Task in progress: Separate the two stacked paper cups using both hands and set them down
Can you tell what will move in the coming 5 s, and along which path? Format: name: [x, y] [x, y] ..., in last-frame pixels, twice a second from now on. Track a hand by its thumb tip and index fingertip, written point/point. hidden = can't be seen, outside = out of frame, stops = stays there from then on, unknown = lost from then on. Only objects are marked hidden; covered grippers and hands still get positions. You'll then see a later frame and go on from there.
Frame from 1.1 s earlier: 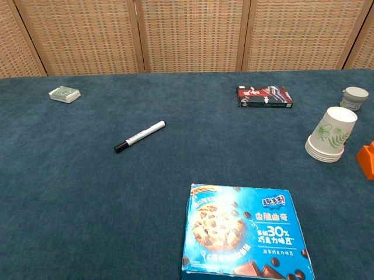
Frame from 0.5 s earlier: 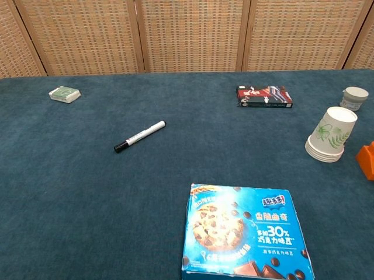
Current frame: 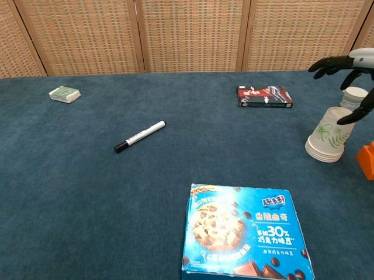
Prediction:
stack of paper cups with green leaf print: [331, 134] [331, 134] [331, 134] [324, 132] [291, 96] [244, 71] [227, 63] [220, 56] [218, 49] [220, 47] [221, 46]
paper cup with blue flower print: [330, 137] [330, 137] [330, 137] [323, 135] [288, 100] [240, 74] [222, 66] [216, 59] [213, 52] [214, 49] [215, 48]
left robot hand: outside outside outside outside [0, 76]/[12, 21] [98, 77]/[110, 34] [149, 72]/[155, 36] [172, 72]/[177, 39] [185, 62]/[184, 36] [188, 48]/[188, 33] [187, 44]/[184, 37]
right robot hand: [338, 123]/[309, 71] [337, 134]/[312, 94] [344, 142]/[323, 115] [331, 138]/[318, 112] [300, 100]/[294, 70] [253, 70]/[260, 42] [234, 59]/[246, 38] [226, 50]/[242, 36] [223, 42]/[241, 31] [225, 40]/[243, 29] [226, 40]/[244, 29]

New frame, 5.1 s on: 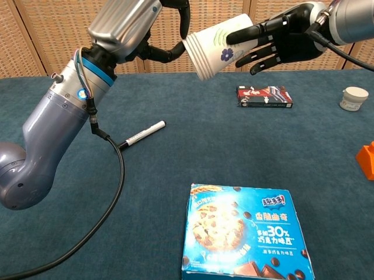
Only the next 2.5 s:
stack of paper cups with green leaf print: [221, 46] [225, 47] [235, 49] [255, 61] [276, 88] [277, 119]
paper cup with blue flower print: [215, 48] [211, 52] [185, 57] [123, 67] [43, 92] [17, 117]
left robot hand: [186, 43]/[183, 38] [184, 45]/[181, 40] [161, 48]/[159, 43] [100, 54]/[100, 48] [24, 72]/[30, 68] [1, 87]/[28, 84]
right robot hand: [226, 40]/[244, 29] [230, 42]/[248, 30] [240, 44]/[257, 30] [261, 60]/[271, 39] [285, 92]/[281, 59] [309, 113]/[286, 63]

